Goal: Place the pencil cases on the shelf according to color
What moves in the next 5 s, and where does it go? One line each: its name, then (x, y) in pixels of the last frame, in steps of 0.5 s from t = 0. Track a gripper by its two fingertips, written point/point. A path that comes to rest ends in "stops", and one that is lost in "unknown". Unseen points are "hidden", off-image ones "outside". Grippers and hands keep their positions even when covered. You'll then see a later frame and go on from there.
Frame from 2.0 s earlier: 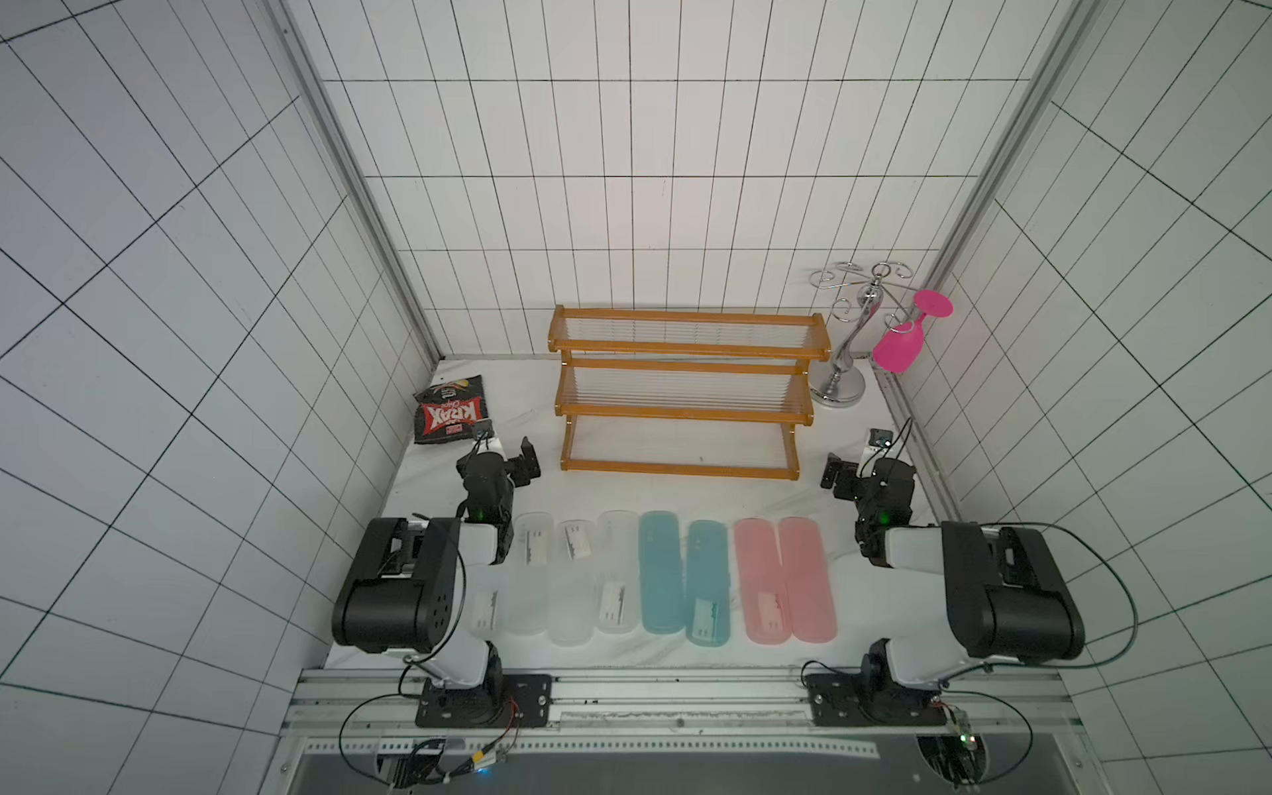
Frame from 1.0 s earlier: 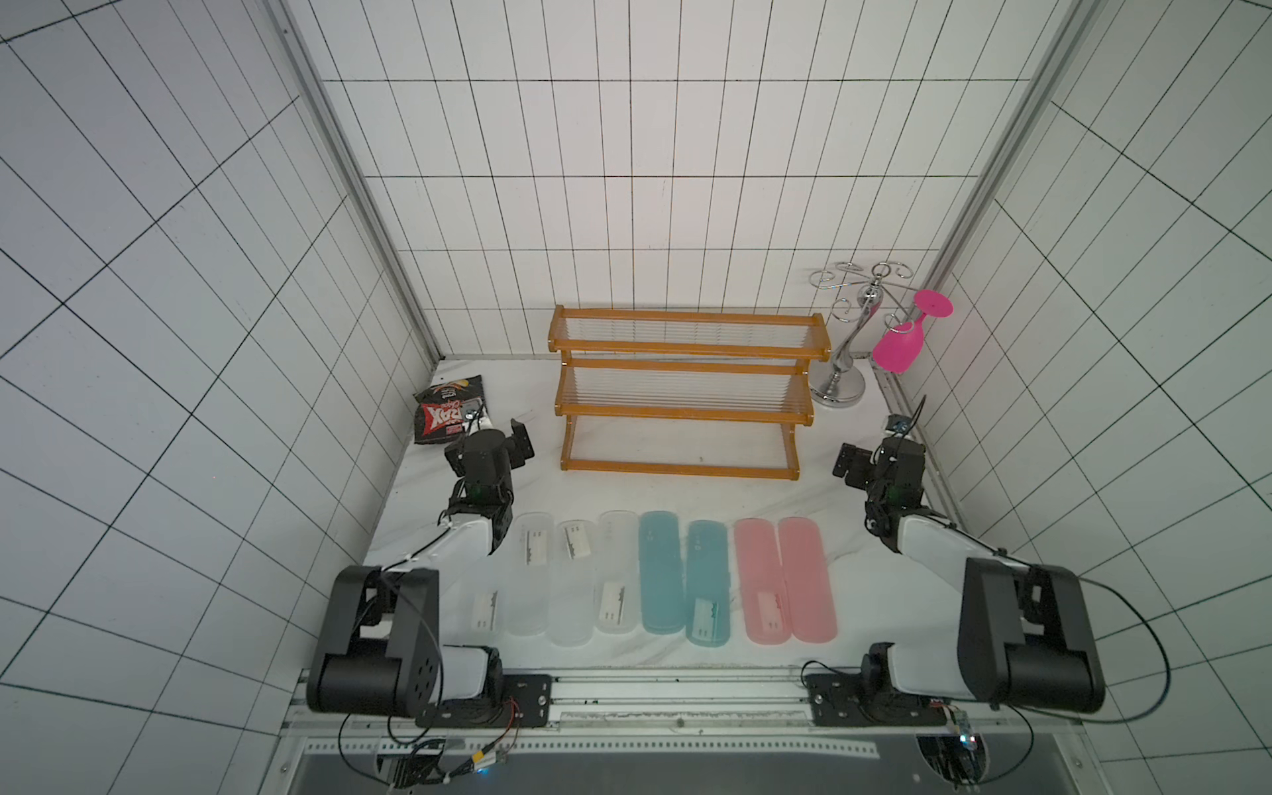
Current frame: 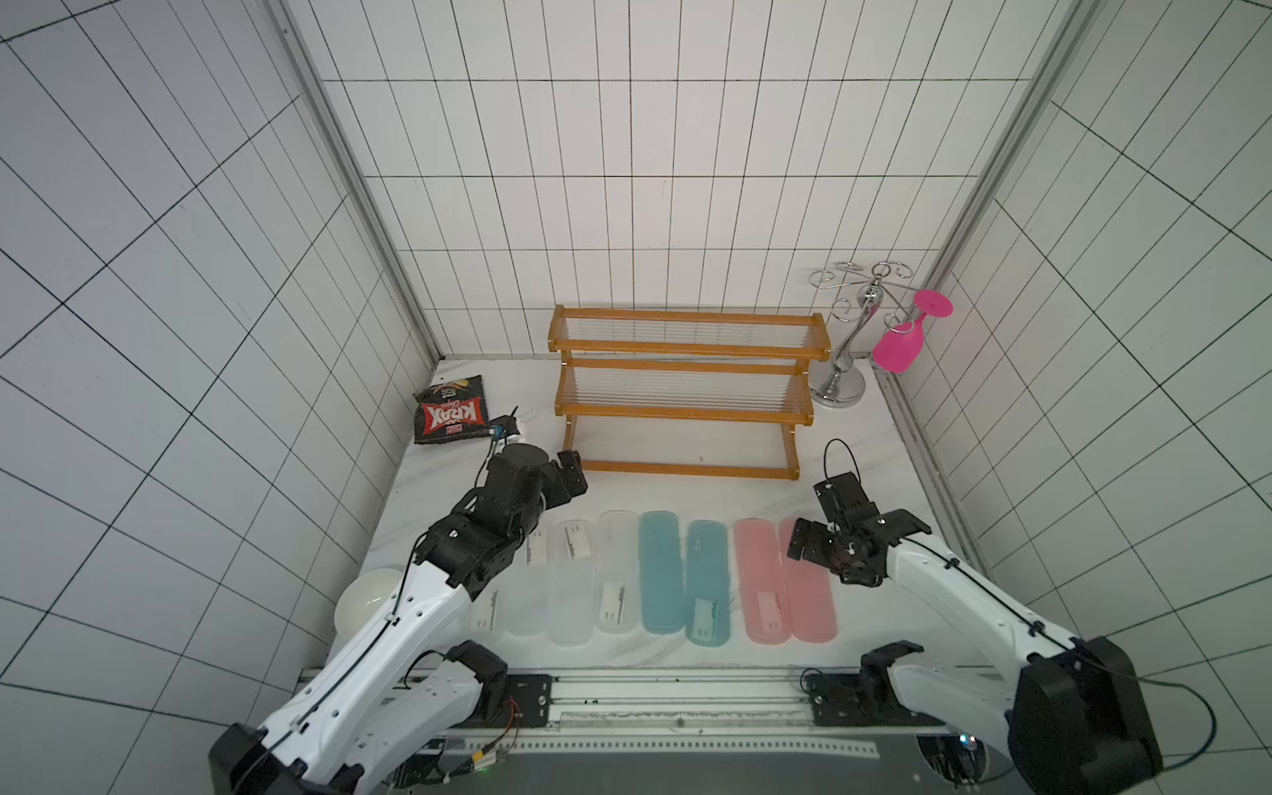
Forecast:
pink pencil case: (807, 578) (807, 578) (819, 580) (813, 560) (813, 553) (813, 553) (813, 553) (811, 555) (805, 505) (797, 384) (796, 331)
robot's left gripper: (528, 474)/(577, 456) (533, 478)/(582, 461) (538, 481)/(587, 464) (539, 481)/(588, 465) (534, 482)/(583, 466) (538, 489)/(586, 473) (544, 491)/(592, 476) (546, 489)/(595, 475) (541, 457)/(590, 441) (553, 409)/(601, 391) (567, 422)/(613, 407)
robot's right gripper: (792, 547)/(842, 564) (778, 552)/(828, 566) (794, 547)/(839, 562) (794, 524)/(832, 535) (790, 513)/(839, 526) (784, 564)/(836, 578) (786, 574)/(836, 588) (789, 574)/(830, 584) (782, 534)/(826, 538) (777, 401)/(823, 400) (775, 361)/(817, 361)

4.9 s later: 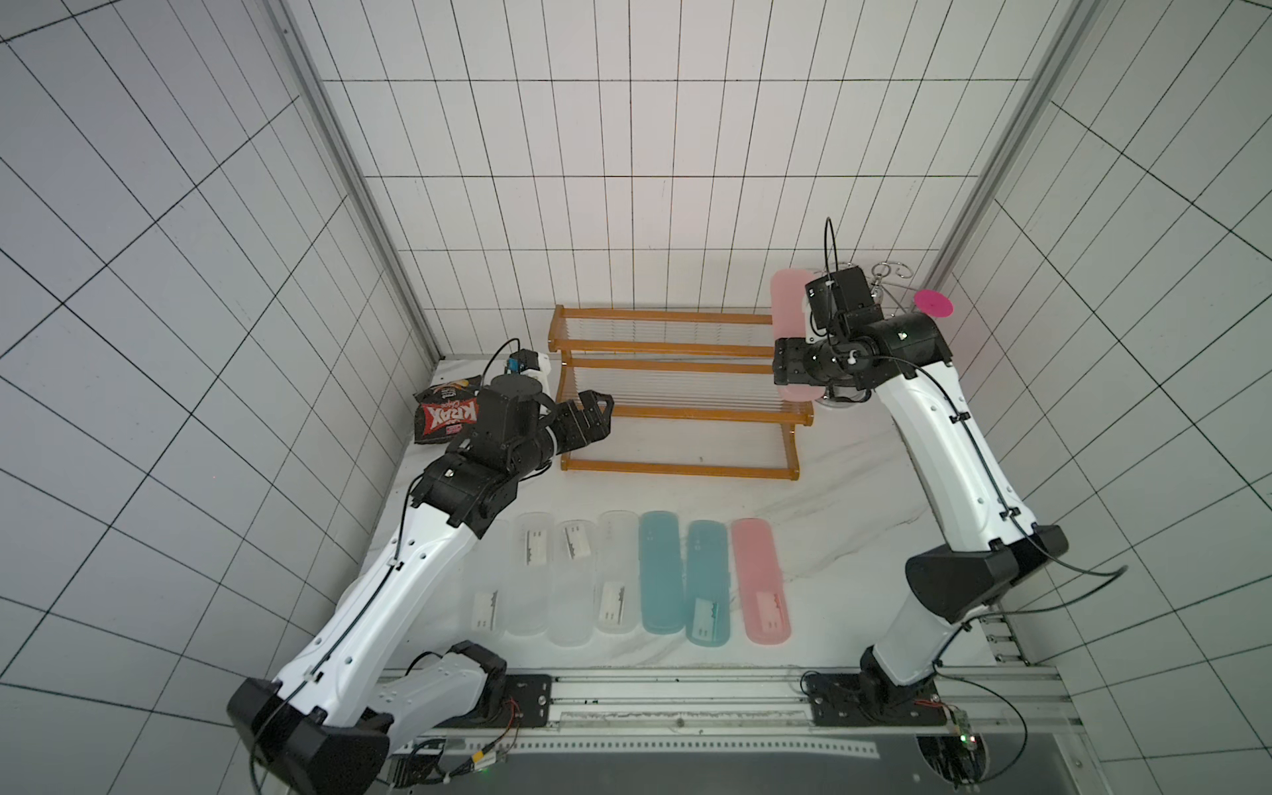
robot's left gripper: (565, 417)/(611, 401) (572, 438)/(617, 424) (581, 441)/(623, 428) (587, 440)/(627, 427) (570, 444)/(614, 429) (572, 478)/(619, 464) (569, 502)/(617, 485) (566, 499)/(616, 484) (567, 493)/(618, 483) (568, 507)/(617, 493) (567, 516)/(617, 503)
robot's right gripper: (777, 364)/(820, 364) (776, 346)/(817, 348) (778, 343)/(819, 348) (772, 339)/(816, 345) (800, 346)/(855, 355) (799, 499)/(847, 502) (760, 584)/(806, 587) (739, 598)/(788, 597) (752, 599)/(804, 600) (741, 604)/(791, 607) (749, 612)/(799, 614)

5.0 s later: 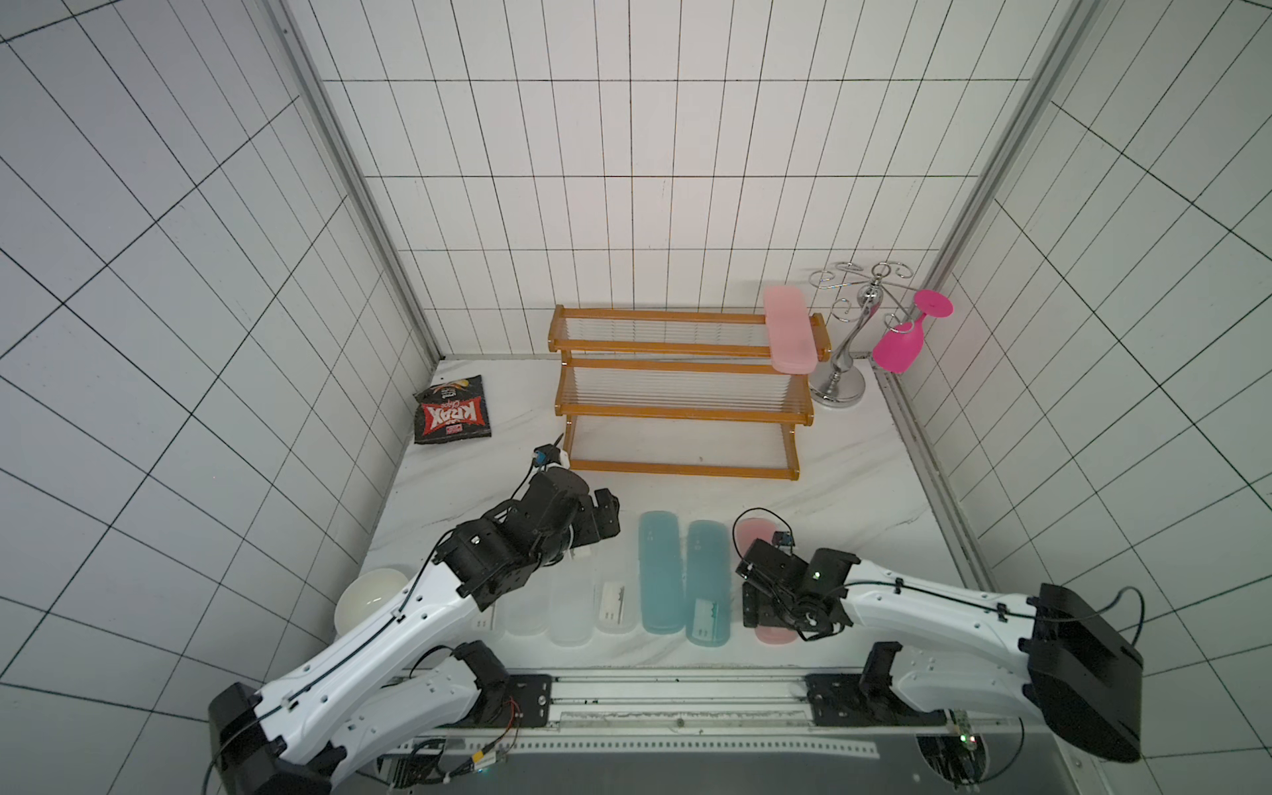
pink pencil case with label: (765, 580) (768, 579) (770, 577) (771, 526) (750, 411) (718, 331) (729, 313) (723, 330) stops
robot's left gripper: (567, 516)/(617, 503) (566, 515)/(616, 502) (559, 509)/(609, 496) (544, 464)/(596, 448) (543, 423)/(594, 404) (555, 421)/(605, 405) (554, 442)/(603, 428) (554, 441)/(602, 428) (551, 444)/(599, 430) (558, 469)/(605, 455) (571, 525)/(619, 511)
robot's right gripper: (749, 612)/(799, 614) (751, 614)/(802, 614) (757, 620)/(795, 619) (757, 579)/(800, 577) (731, 462)/(775, 459) (697, 365)/(738, 365) (712, 351)/(751, 353) (710, 353)/(754, 355) (702, 348)/(750, 351) (743, 352)/(800, 354) (735, 505)/(790, 496)

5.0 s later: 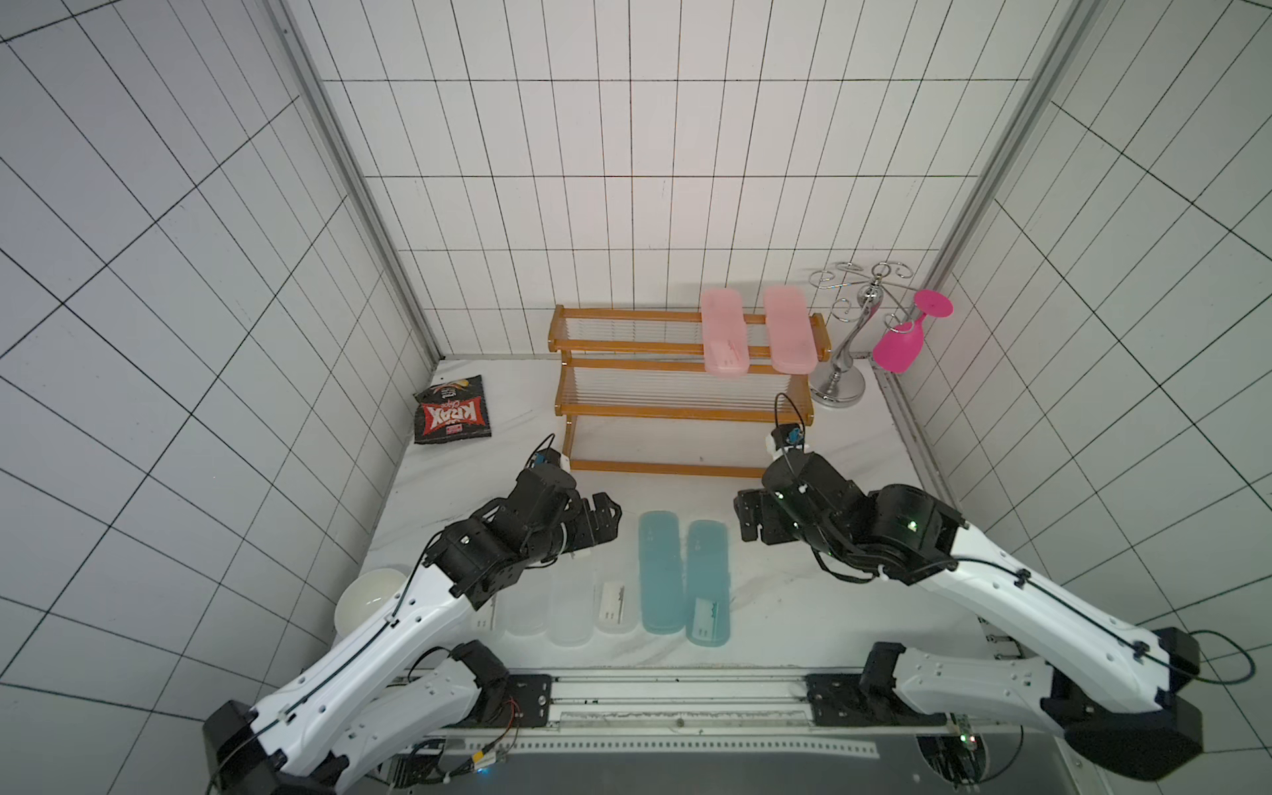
robot's left gripper: (571, 525)/(619, 511) (559, 536)/(607, 518) (565, 539)/(613, 523) (565, 536)/(613, 521) (549, 542)/(597, 524) (571, 559)/(619, 544) (550, 535)/(595, 512) (561, 542)/(607, 521) (556, 534)/(604, 512) stops
robot's right gripper: (735, 504)/(790, 495) (710, 582)/(760, 576) (683, 591)/(732, 583) (734, 579)/(785, 579) (702, 582)/(751, 578) (722, 577)/(771, 576) (703, 597)/(752, 590) (717, 607)/(769, 600) (716, 618)/(767, 609) (712, 623)/(763, 617) (727, 621)/(778, 614)

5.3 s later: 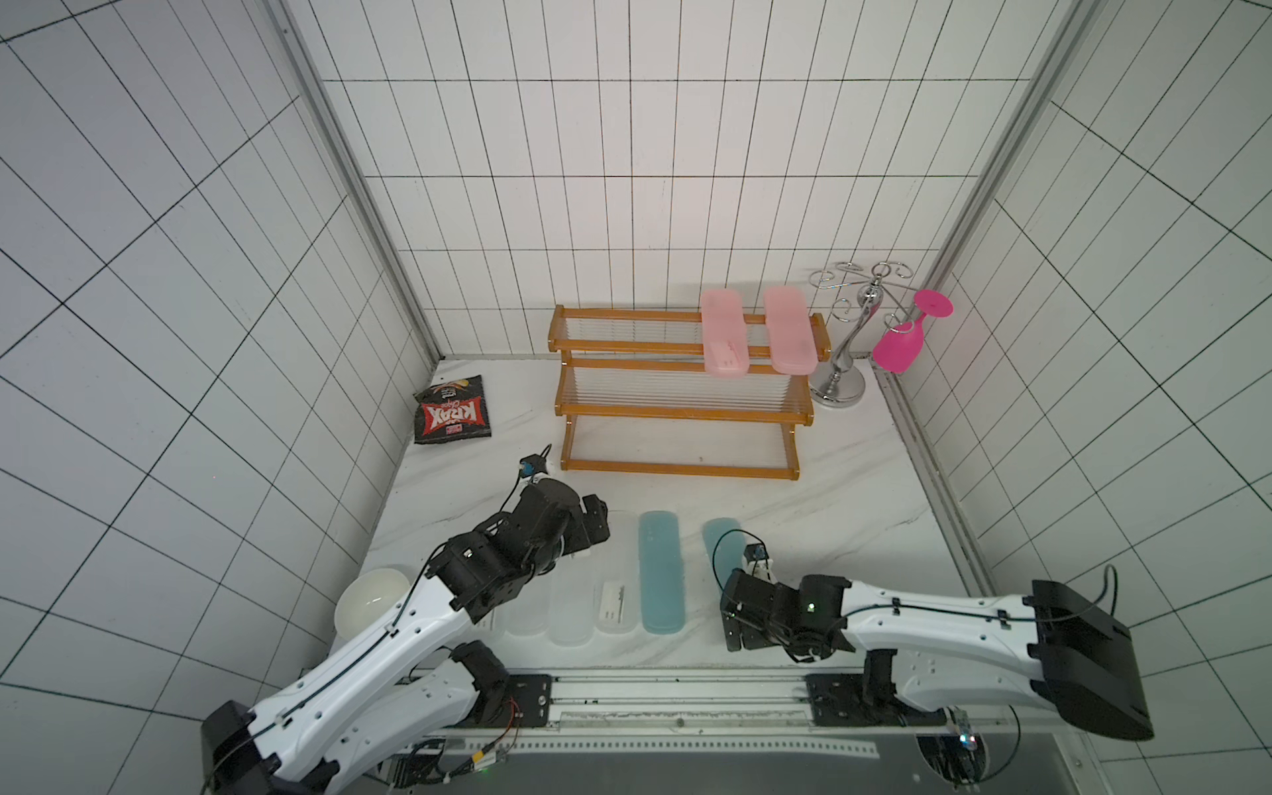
blue pencil case with label: (733, 578) (743, 566) (762, 533) (766, 474) (756, 436) (754, 416) stops
robot's left gripper: (555, 524)/(605, 507) (551, 523)/(600, 506) (544, 511)/(592, 491) (555, 488)/(603, 472) (554, 487)/(602, 471) (548, 489)/(596, 474) (554, 495)/(601, 480) (559, 500)/(605, 485) (547, 489)/(595, 472) (553, 481)/(598, 461) (559, 488)/(605, 469)
robot's right gripper: (726, 628)/(777, 618) (725, 624)/(763, 615) (744, 582)/(786, 575) (747, 517)/(790, 513) (731, 473)/(770, 472) (733, 441)/(772, 441) (735, 434)/(773, 435) (729, 428)/(777, 430) (752, 435)/(803, 440) (772, 480)/(798, 482) (754, 475)/(768, 476)

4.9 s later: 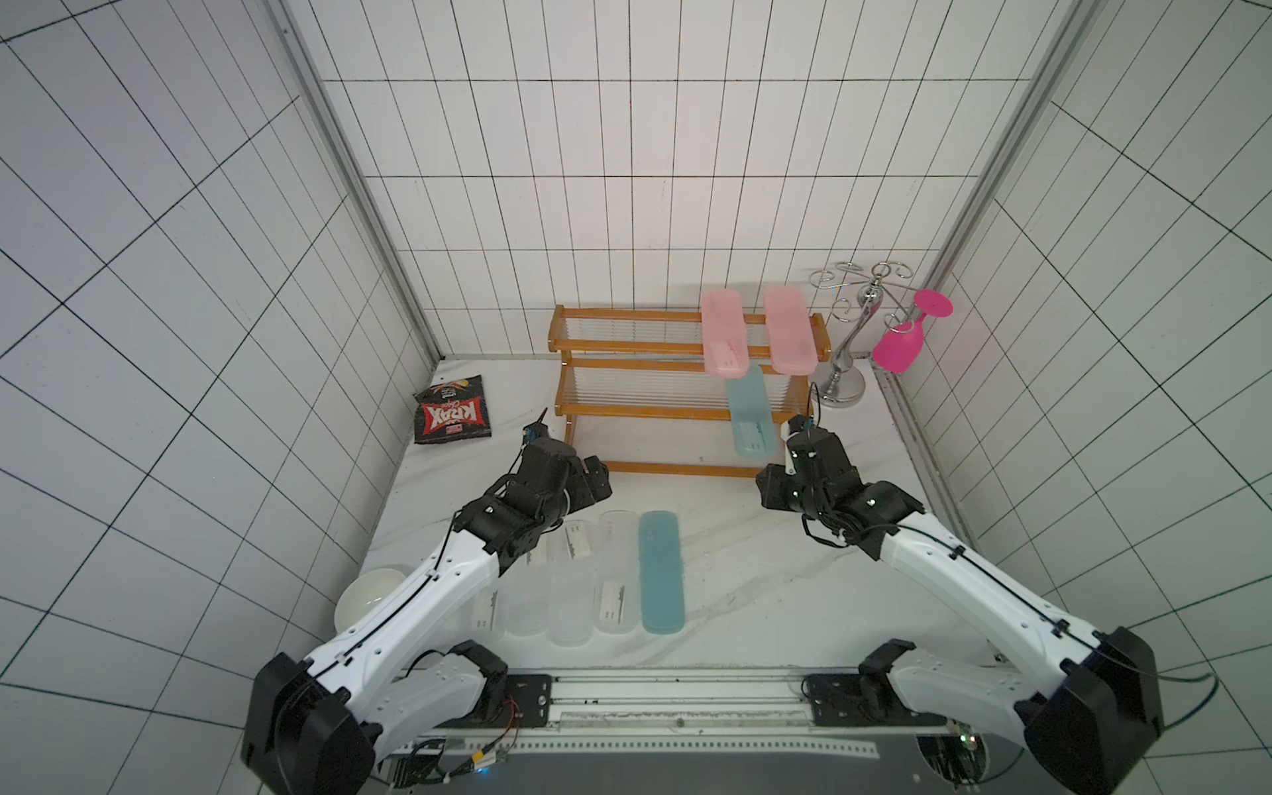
blue pencil case: (662, 572) (662, 572) (662, 572) (662, 572) (666, 573) (676, 574) (694, 576) stops
robot's left gripper: (560, 488)/(605, 469) (556, 494)/(602, 476) (544, 502)/(592, 485) (507, 514)/(554, 488) (515, 525)/(561, 498) (523, 528)/(568, 502) (530, 538)/(575, 514) (512, 565)/(560, 540) (495, 573)/(539, 540) (520, 574)/(567, 551) (498, 558)/(543, 527)
robot's right gripper: (756, 478)/(770, 479) (745, 472)/(759, 473) (738, 477)/(772, 479) (697, 552)/(740, 549) (648, 577)/(693, 569) (657, 582)/(703, 575) (680, 589)/(729, 579) (679, 600)/(730, 592) (700, 599)/(750, 592) stops

